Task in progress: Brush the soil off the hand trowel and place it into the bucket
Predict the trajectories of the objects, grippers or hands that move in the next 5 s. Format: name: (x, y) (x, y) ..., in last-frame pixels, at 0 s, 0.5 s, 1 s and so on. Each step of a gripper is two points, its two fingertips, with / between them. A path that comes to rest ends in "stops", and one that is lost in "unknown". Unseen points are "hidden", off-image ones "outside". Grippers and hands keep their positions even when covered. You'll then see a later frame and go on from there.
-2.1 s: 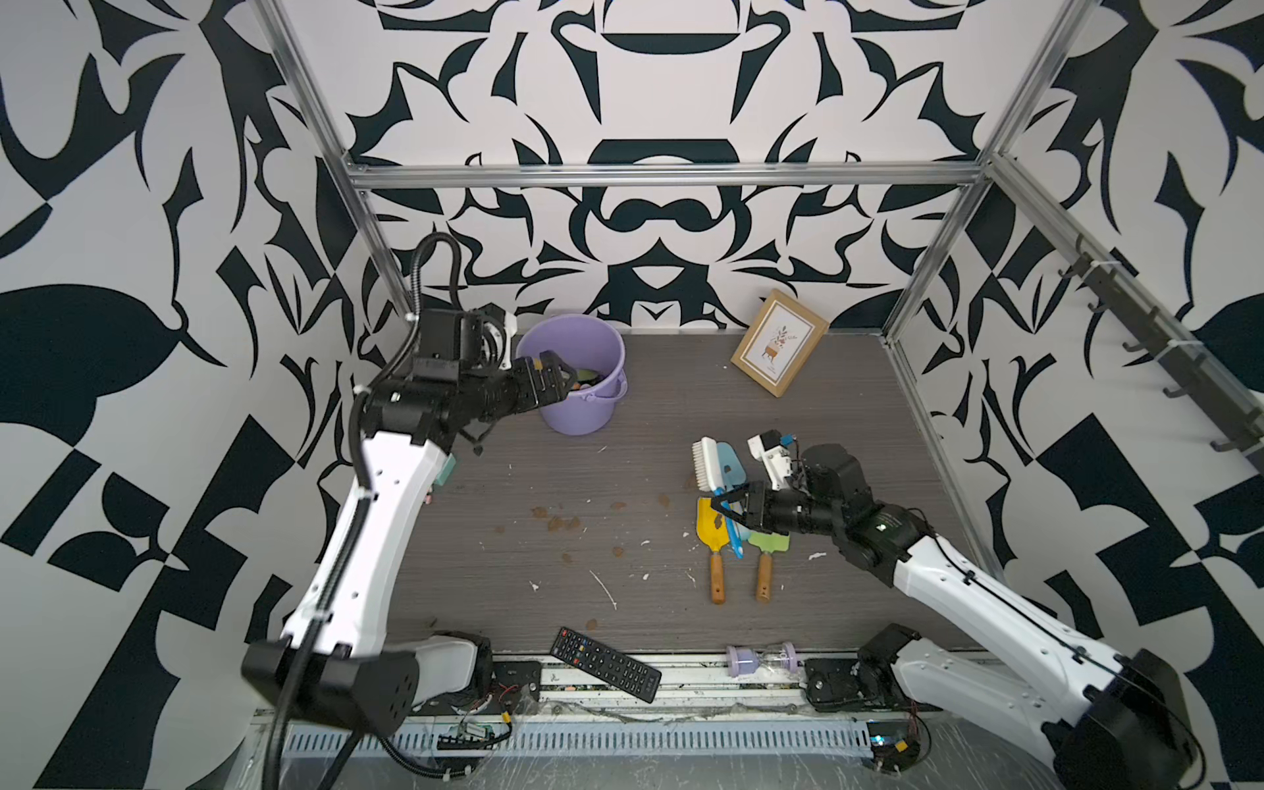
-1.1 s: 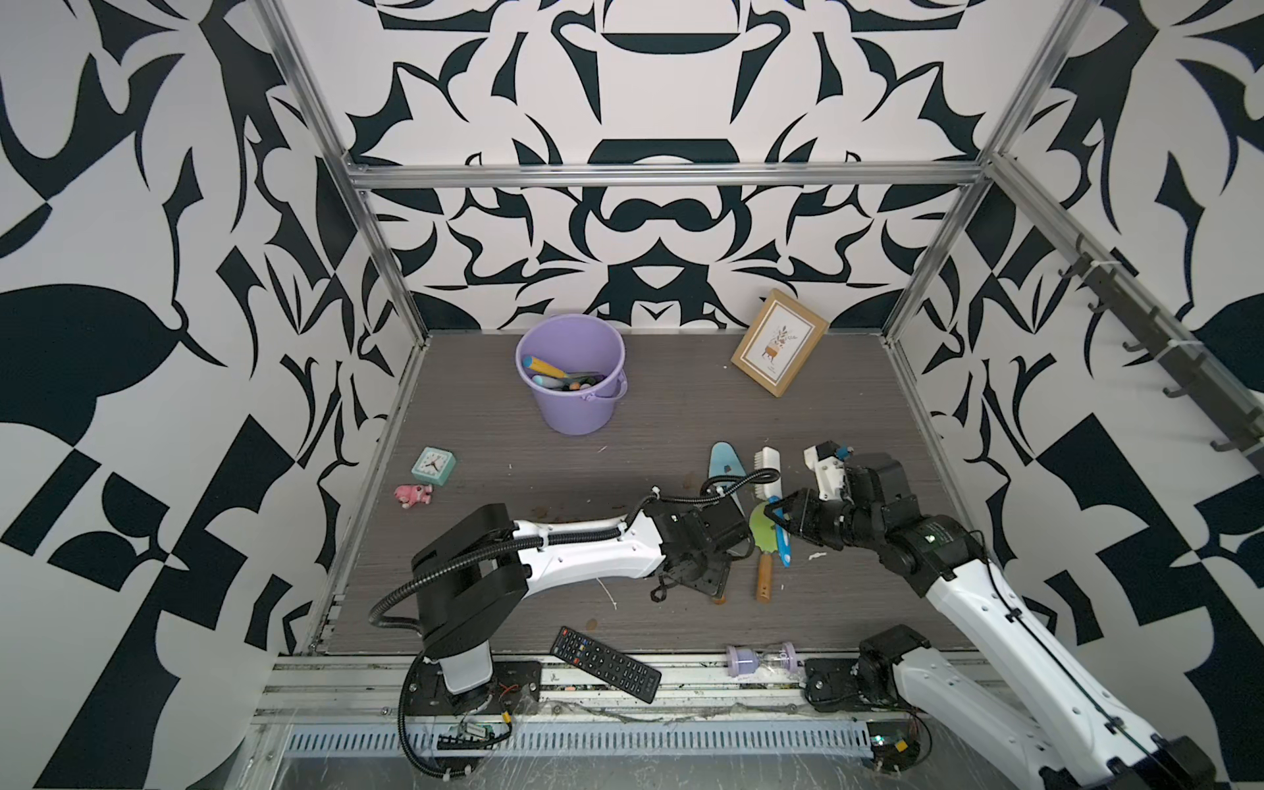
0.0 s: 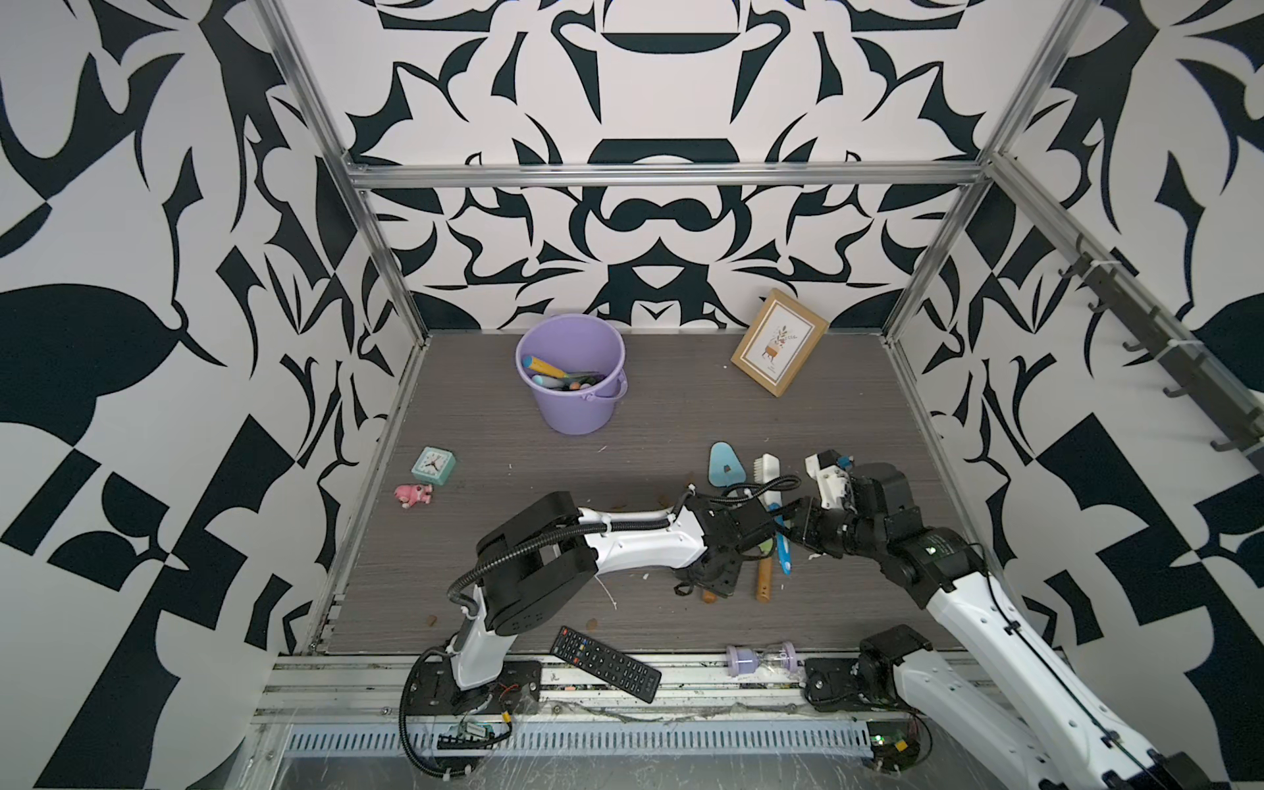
yellow trowel with wooden handle: (715, 545) (695, 533) (666, 514) (636, 496) (609, 502) (594, 515) (596, 517) (596, 517) hidden hidden hidden
white brush with blue handle: (772, 510) (765, 503) (754, 494) (742, 485) (695, 507) (649, 524) (645, 525) (650, 522) (664, 515) (665, 525) (650, 525)
left gripper: (719, 575)/(707, 573) (695, 561)/(684, 559) (663, 544)/(651, 541) (631, 527)/(619, 523) (599, 531)/(588, 526) (584, 539)/(572, 533) (586, 539)/(574, 533) (591, 539)/(580, 532) (602, 538)/(591, 530) (605, 536)/(595, 528) (615, 545)/(605, 538)
right gripper: (772, 513)/(774, 525) (764, 507)/(767, 519) (751, 498)/(756, 510) (739, 489)/(744, 501) (693, 510)/(700, 522) (648, 524)/(655, 536) (642, 523)/(650, 535) (646, 522)/(654, 534) (658, 518)/(666, 530) (657, 525)/(665, 537) (646, 525)/(654, 537)

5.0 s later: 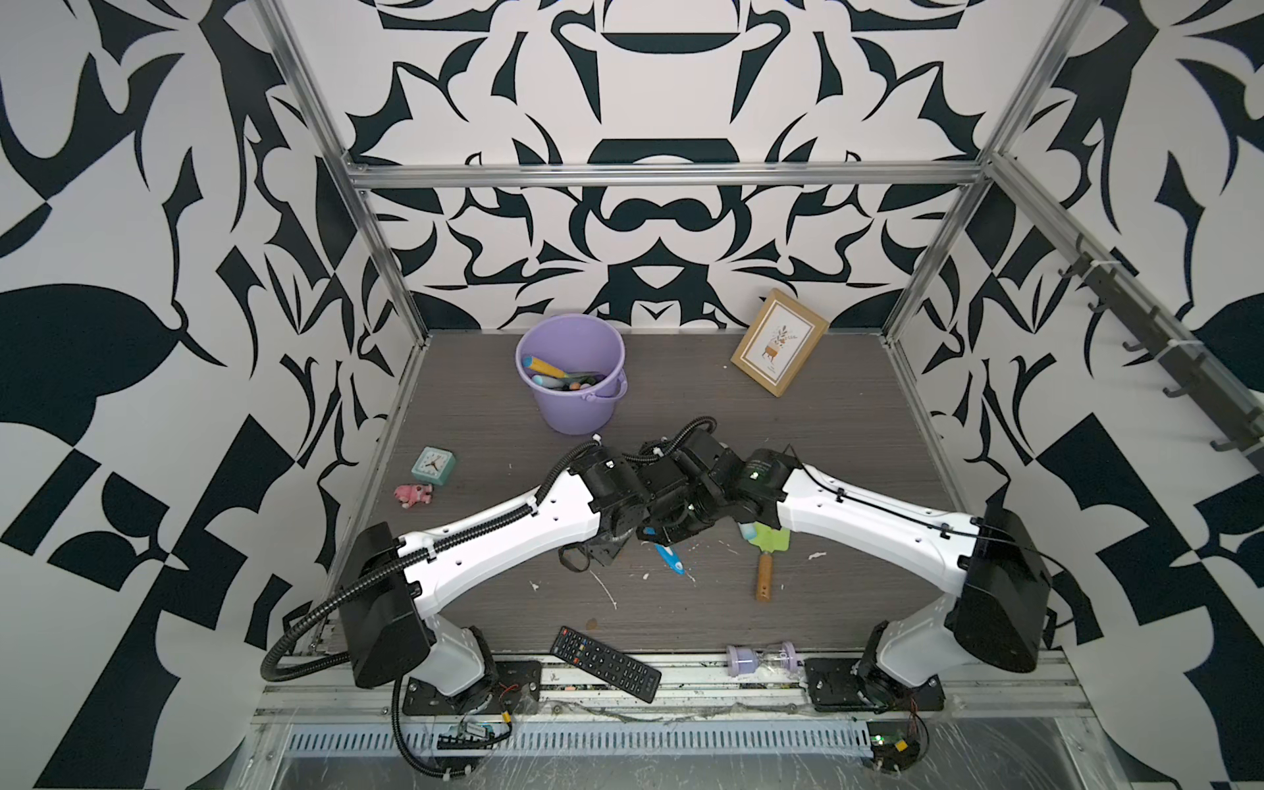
yellow trowel with wooden handle: hidden hidden hidden hidden hidden (638, 512) (633, 475) (626, 458) (624, 462) (611, 437) (599, 413)
white brush with blue handle: (650, 525) (650, 523) (665, 515) (670, 515) (679, 517) (713, 478) (703, 468) (664, 478) (666, 458) (676, 467) (687, 475)
left gripper: (614, 545)/(604, 537) (624, 551)/(614, 543) (626, 555)/(617, 547) (628, 557)/(618, 549) (632, 555)/(622, 547) (626, 541)/(618, 531) (624, 507)/(620, 497) (618, 490)/(616, 480) (616, 494)/(614, 484) (606, 477)/(602, 467) (595, 460)/(590, 450)
right gripper: (646, 525)/(654, 537) (646, 525)/(654, 537) (663, 519)/(671, 531) (668, 519)/(675, 531) (677, 521)/(685, 533) (711, 484)/(717, 496) (700, 475)/(704, 487) (662, 484)/(666, 496) (664, 464)/(668, 476) (673, 472)/(678, 484) (683, 480)/(689, 491)

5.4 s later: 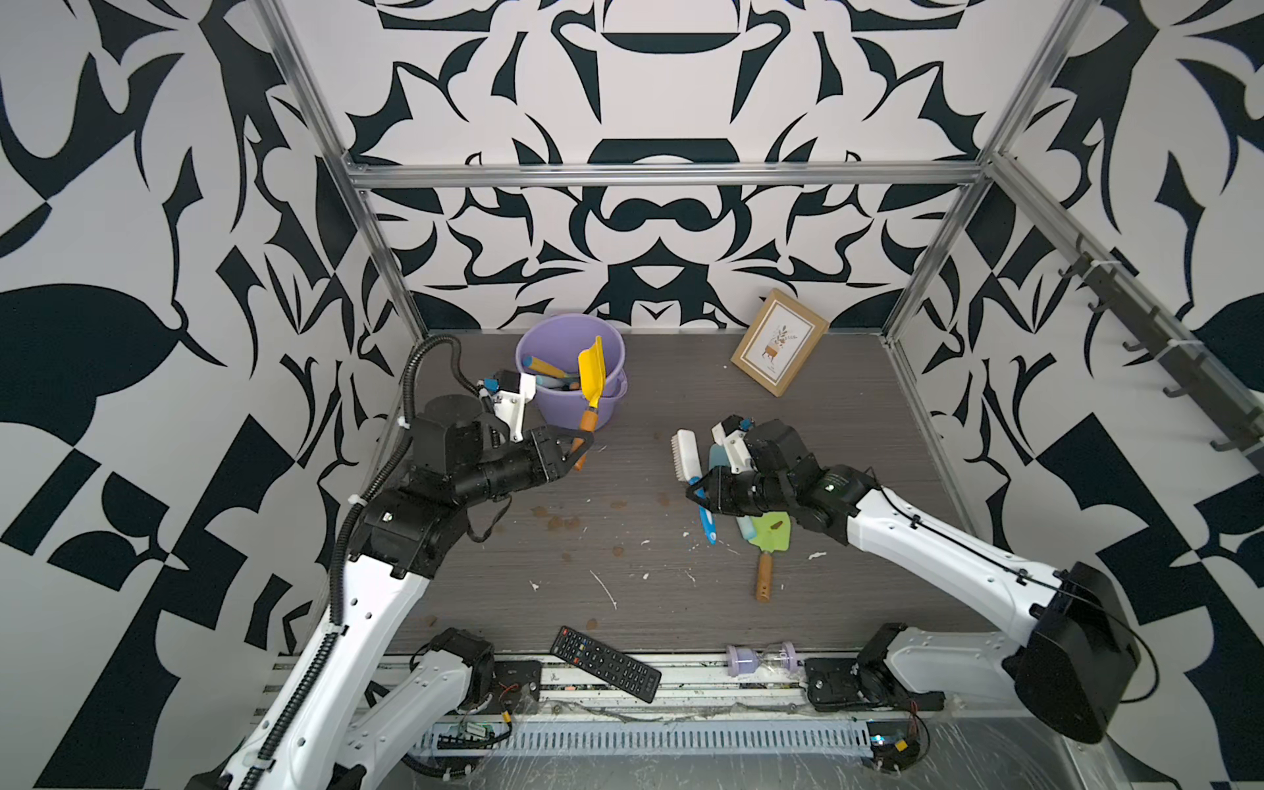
yellow trowel with wooden handle: (589, 393) (570, 385) (575, 359) hidden hidden (563, 375) stops
white brush with blue handle: (695, 482) (694, 478) (700, 481) (721, 479) (751, 476) (779, 491) (784, 495) stops
left gripper: (587, 446)/(581, 436) (571, 421)/(560, 416) (573, 387)/(560, 384) (604, 398)/(588, 394) (653, 442)/(633, 437) (714, 507)/(695, 503) (719, 513)/(703, 510) (724, 520)/(711, 516) (717, 523)/(705, 517) (711, 523)/(699, 517) (703, 523)/(691, 517)
right gripper: (691, 486)/(697, 498) (692, 483)/(698, 495) (698, 487)/(704, 498) (718, 485)/(724, 497) (747, 481)/(753, 493) (775, 495)/(779, 506) (779, 499)/(783, 511) (783, 503)/(787, 515) stops

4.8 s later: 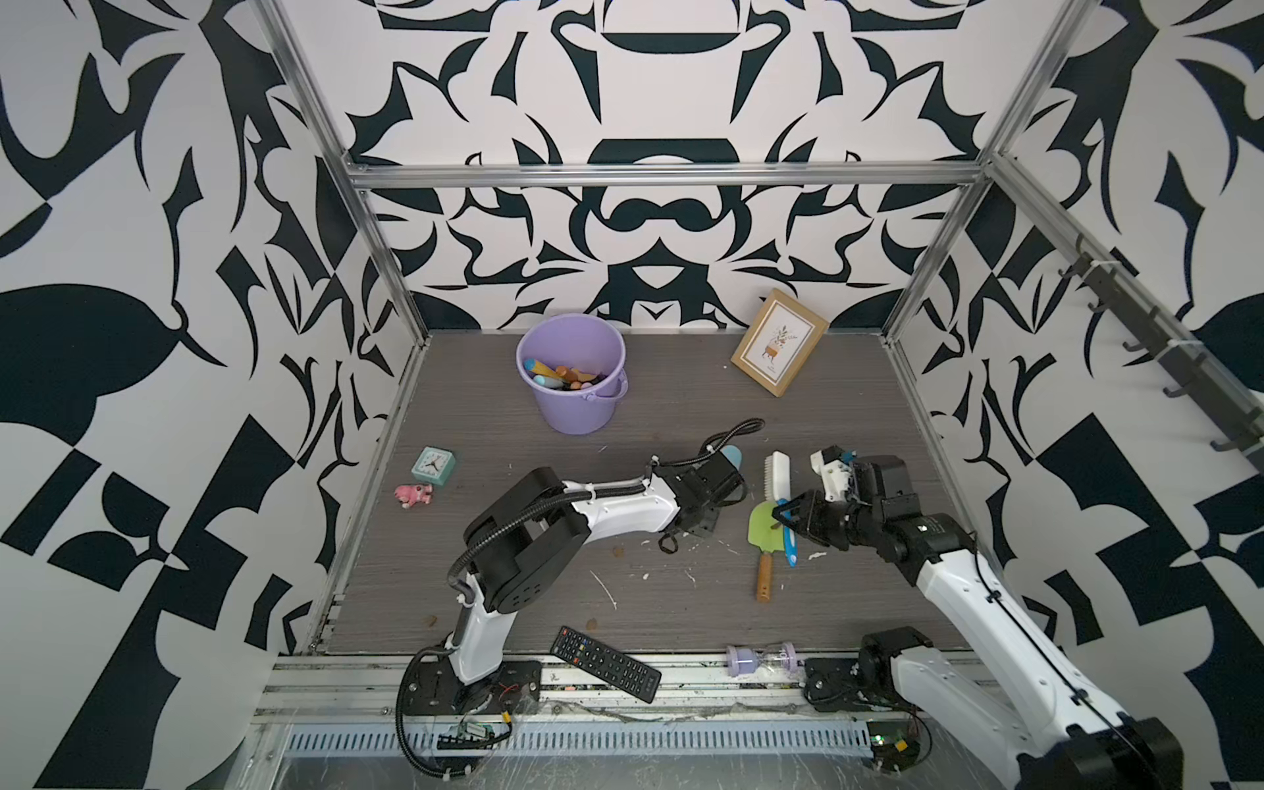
light blue trowel: (719, 478) hidden (654, 502) hidden hidden hidden hidden hidden hidden hidden (643, 467)
white brush with blue handle: (782, 504) (782, 506) (715, 513) (668, 533) (664, 521) (660, 517) (651, 519) (668, 503) (683, 495) (713, 463) (714, 461)
left gripper: (707, 523)/(695, 517) (697, 523)/(685, 517) (634, 541)/(622, 533) (612, 547)/(600, 539) (606, 547)/(594, 539) (600, 551)/(589, 543) (600, 551)/(589, 543) (602, 554)/(590, 546) (609, 558)/(599, 549) (624, 521)/(620, 510) (630, 498)/(632, 486)
right gripper: (778, 508)/(782, 519) (778, 512)/(782, 523) (711, 517)/(719, 529) (662, 531)/(670, 543) (658, 521)/(666, 533) (654, 517)/(662, 529) (646, 521)/(654, 533) (666, 505)/(674, 517) (681, 498)/(688, 510) (710, 469)/(713, 481) (712, 469)/(715, 480)

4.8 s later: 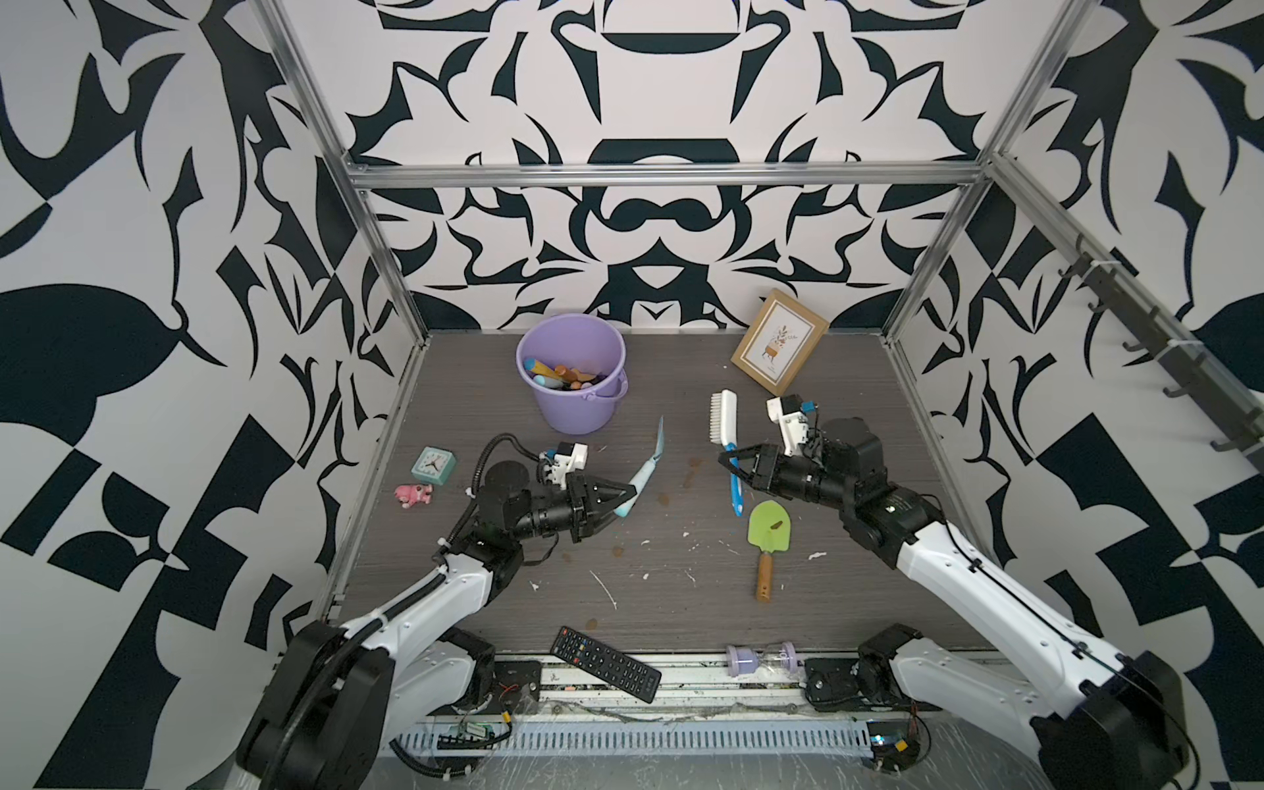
light blue trowel: (644, 470) (642, 462) (638, 462) (637, 467) (637, 462) (612, 406) (589, 358) (589, 344) (541, 359) stops
white brush with blue handle: (729, 446) (695, 480) (677, 493) (673, 487) (681, 486) (711, 486) (721, 477) (722, 475) (733, 481) (789, 489) (811, 500)
left gripper: (632, 502)/(632, 490) (628, 494)/(632, 480) (626, 494)/(630, 480) (626, 497)/(629, 485) (626, 493)/(628, 481) (602, 452)/(601, 441) (585, 399)/(576, 392) (588, 370)/(571, 367) (623, 407)/(601, 403) (713, 533)/(692, 527) (770, 595)/(748, 589)
right gripper: (725, 454)/(727, 466) (695, 488)/(699, 500) (675, 499)/(681, 511) (672, 493)/(677, 505) (680, 491)/(684, 503) (709, 491)/(713, 503) (719, 483)/(723, 495) (720, 481)/(724, 493) (730, 486)/(734, 498) (784, 494)/(786, 506) (807, 508)/(809, 519)

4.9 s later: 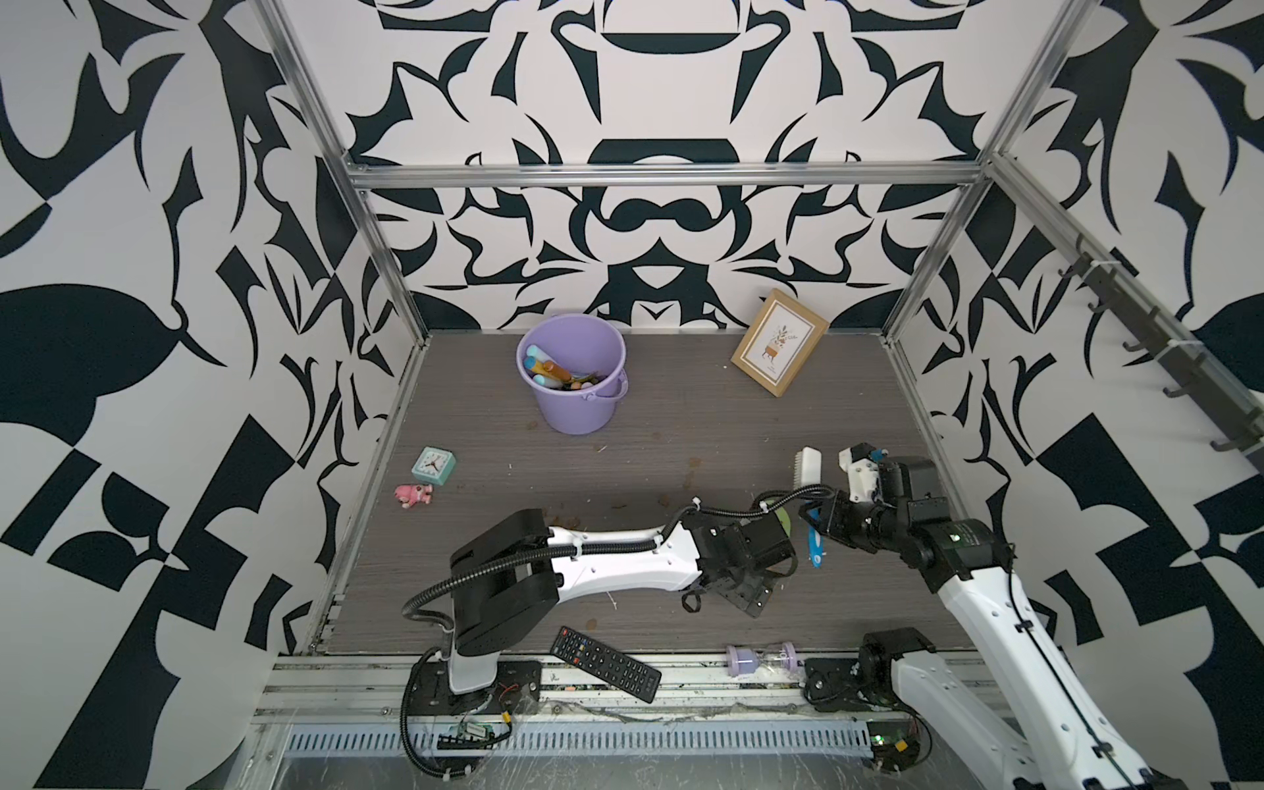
green trowel with wooden handle: (768, 545) hidden hidden hidden (663, 466) (620, 458) (602, 475) (591, 486) hidden hidden hidden
white brush with blue handle: (810, 500) (818, 502) (818, 499) (815, 497) (791, 488) (729, 470) (676, 480) (645, 498) (657, 511) (662, 506) (673, 496)
left gripper: (768, 596)/(747, 591) (780, 587)/(756, 581) (772, 582)/(755, 576) (745, 564)/(733, 559) (650, 505)/(639, 498) (612, 492)/(602, 482) (593, 510)/(581, 503) (585, 526)/(573, 519) (590, 532)/(578, 525) stops
right gripper: (806, 508)/(808, 519) (814, 508)/(816, 519) (814, 505)/(816, 517) (811, 502)/(812, 514) (786, 492)/(789, 504) (729, 476)/(735, 488) (676, 483)/(683, 495) (643, 499)/(651, 511) (652, 512)/(660, 523) (657, 507)/(665, 519) (670, 499)/(677, 511)

